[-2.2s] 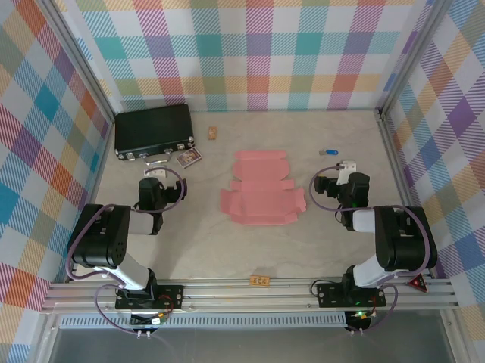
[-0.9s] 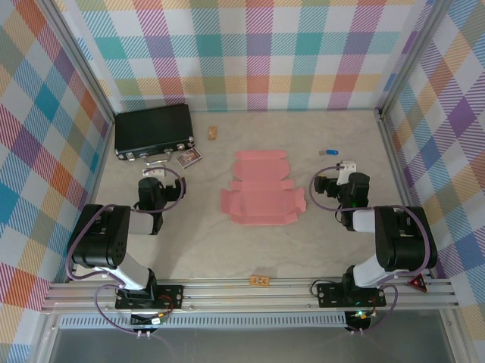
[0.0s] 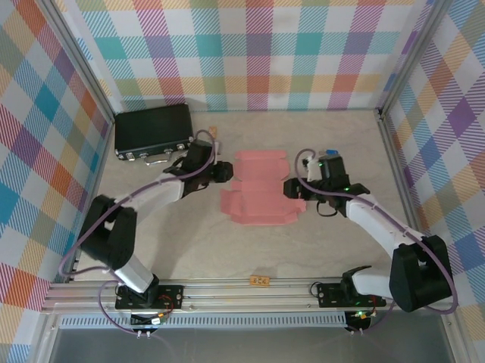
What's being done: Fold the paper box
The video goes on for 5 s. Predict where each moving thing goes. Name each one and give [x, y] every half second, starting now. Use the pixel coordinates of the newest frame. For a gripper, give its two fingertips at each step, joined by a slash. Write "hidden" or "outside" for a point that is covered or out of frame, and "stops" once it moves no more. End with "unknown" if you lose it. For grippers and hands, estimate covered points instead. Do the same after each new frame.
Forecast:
pink paper box: [262, 189] [262, 189] [262, 188] [260, 193] [258, 196] [257, 194] stops
robot's left gripper: [222, 170]/[230, 170] [258, 158]/[258, 158] [254, 168]/[254, 168] [235, 190]/[235, 190] [239, 199]/[242, 199] [233, 183]/[234, 183] [227, 199]/[227, 199] [245, 213]/[245, 213] [248, 199]/[250, 199] [226, 201]/[226, 201] [239, 213]/[239, 213]
robot's right gripper: [285, 187]/[299, 188] [274, 207]/[274, 207] [276, 210]/[277, 210] [281, 195]/[282, 195] [278, 181]/[279, 181] [284, 206]/[285, 206] [280, 197]/[280, 197] [270, 184]/[272, 184] [271, 180]/[273, 180] [275, 190]/[275, 190] [270, 180]/[271, 180]

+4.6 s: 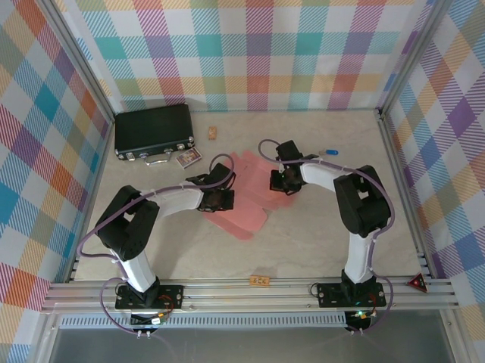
robot's left gripper: [226, 204]/[226, 204] [243, 215]/[243, 215] [239, 187]/[243, 186] [224, 158]/[234, 156] [226, 155]/[236, 154] [227, 160]/[235, 159] [232, 161]/[238, 160] [238, 162]/[244, 162] [237, 159]/[244, 159] [230, 158]/[237, 158] [251, 180]/[251, 180]
robot's right gripper: [274, 188]/[275, 188] [270, 179]/[271, 179] [268, 181]/[271, 181] [266, 190]/[269, 190] [265, 192]/[268, 192] [265, 192]/[268, 192] [263, 190]/[266, 191] [262, 190]/[265, 190] [261, 189]/[264, 190] [265, 180]/[271, 181] [284, 159]/[293, 160]

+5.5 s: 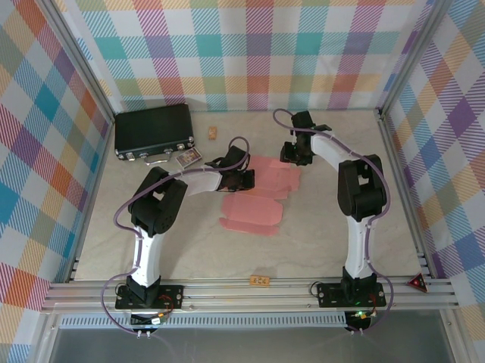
robot's left gripper: [251, 184]/[251, 184] [251, 184]/[251, 184] [251, 184]/[251, 184] [251, 184]/[251, 184] [247, 185]/[249, 185] [222, 179]/[234, 178] [215, 189]/[227, 186] [221, 189]/[231, 187] [224, 188]/[230, 186] [237, 190]/[244, 189] [233, 185]/[242, 185]
robot's right gripper: [285, 160]/[294, 162] [282, 163]/[292, 164] [276, 160]/[283, 161] [270, 159]/[277, 161] [275, 159]/[282, 160] [264, 185]/[270, 185] [260, 196]/[263, 196] [261, 200]/[264, 200] [261, 200]/[265, 200] [260, 200]/[263, 200] [262, 197]/[266, 197]

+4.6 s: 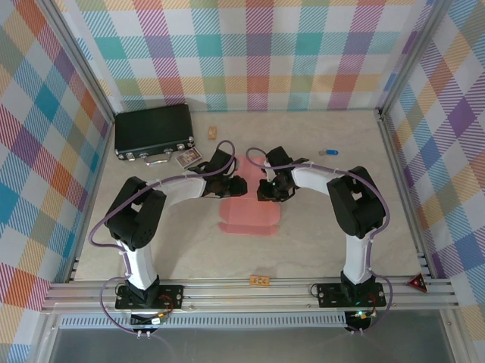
robot's left gripper: [238, 191]/[245, 190] [233, 181]/[241, 181] [251, 189]/[251, 189] [251, 195]/[251, 195] [251, 195]/[252, 195] [251, 195]/[252, 195] [251, 195]/[252, 195] [246, 193]/[251, 194] [241, 206]/[241, 206] [239, 208]/[239, 208] [233, 208]/[233, 208]
robot's right gripper: [260, 200]/[263, 200] [264, 193]/[269, 194] [281, 191]/[290, 193] [279, 194]/[290, 197] [278, 196]/[285, 198] [269, 190]/[275, 191] [263, 191]/[269, 192] [268, 173]/[275, 174] [260, 172]/[264, 172] [261, 179]/[266, 179] [265, 185]/[270, 185]

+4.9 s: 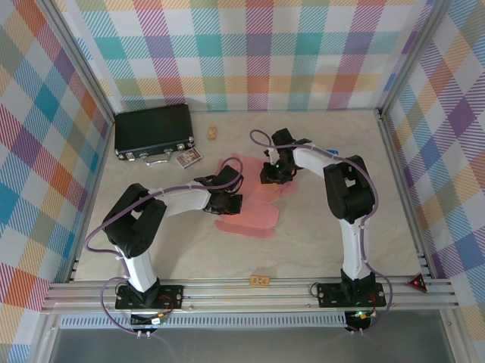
pink paper box: [252, 194] [255, 196] [256, 196] [258, 195] [258, 194] [258, 194] [258, 194] [259, 194] [259, 194] [263, 188] [263, 188]
robot's left gripper: [234, 209]/[234, 209] [231, 203]/[231, 203] [237, 204]/[237, 204] [247, 201]/[248, 201] [250, 203]/[250, 203] [250, 202]/[250, 202] [250, 202]/[250, 202] [250, 202]/[250, 202] [250, 202]/[250, 202] [245, 201]/[248, 201] [237, 207]/[237, 207]
robot's right gripper: [264, 183]/[269, 183] [271, 196]/[277, 196] [276, 165]/[283, 166] [281, 162]/[292, 161] [281, 170]/[292, 168] [279, 173]/[288, 172] [280, 172]/[286, 171] [282, 171]/[284, 170] [282, 169]/[282, 169] [281, 162]/[281, 161] [276, 163]/[277, 162]

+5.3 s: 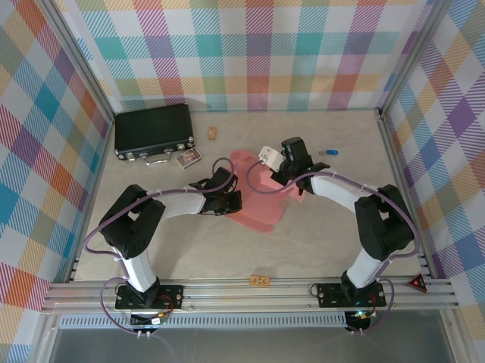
robot's left gripper: [238, 206]/[239, 206] [244, 204]/[244, 204] [243, 204]/[244, 203] [211, 184]/[221, 181] [195, 161]/[204, 158] [206, 159]/[215, 157] [217, 174]/[225, 172] [221, 172]/[228, 171] [221, 169]/[229, 167] [230, 169]/[236, 167] [231, 171]/[237, 170]
robot's right gripper: [272, 166]/[273, 165] [266, 171]/[267, 171] [265, 169]/[265, 169] [264, 167]/[264, 166] stops

